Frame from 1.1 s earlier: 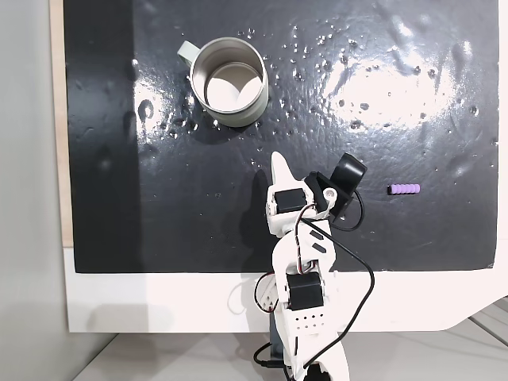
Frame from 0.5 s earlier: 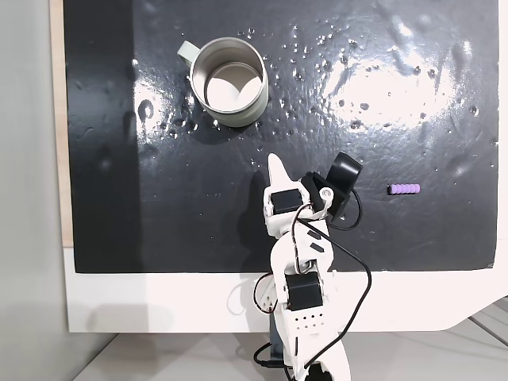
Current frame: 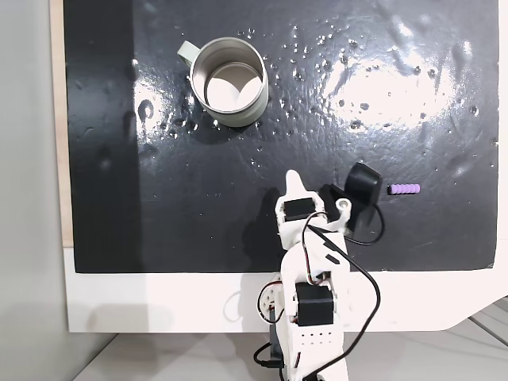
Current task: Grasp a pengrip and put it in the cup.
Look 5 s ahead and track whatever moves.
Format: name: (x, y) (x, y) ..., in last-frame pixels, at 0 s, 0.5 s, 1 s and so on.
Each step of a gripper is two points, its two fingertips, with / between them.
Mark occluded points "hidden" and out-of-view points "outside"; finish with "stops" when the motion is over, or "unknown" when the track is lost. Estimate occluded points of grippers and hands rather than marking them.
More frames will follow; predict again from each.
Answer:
purple pen grip: (404, 189) (404, 189) (404, 189) (404, 189) (404, 189) (404, 189) (404, 189) (404, 189) (402, 204) (400, 207) (385, 192)
gripper: (301, 175)/(301, 175) (330, 203)/(330, 203) (389, 201)/(389, 201) (435, 197)/(438, 183) (434, 203)/(441, 161) (420, 204)/(425, 166) (404, 208)/(407, 172) (402, 209)/(404, 175) (401, 211)/(401, 206) stops

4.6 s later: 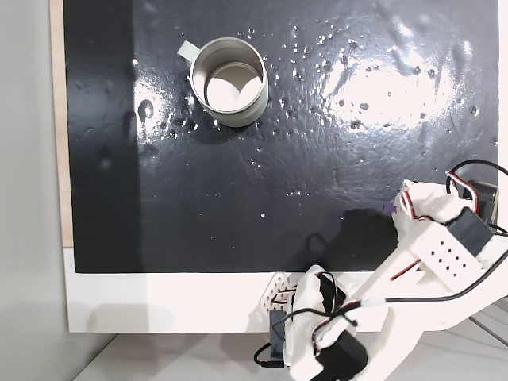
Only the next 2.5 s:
purple pen grip: (399, 208) (381, 187) (363, 167) (352, 155) hidden hidden
gripper: (398, 212)/(398, 211) (404, 208)/(404, 207) (400, 192)/(401, 190) (327, 130)/(327, 128) (254, 84)/(254, 83) (222, 73)/(222, 72)

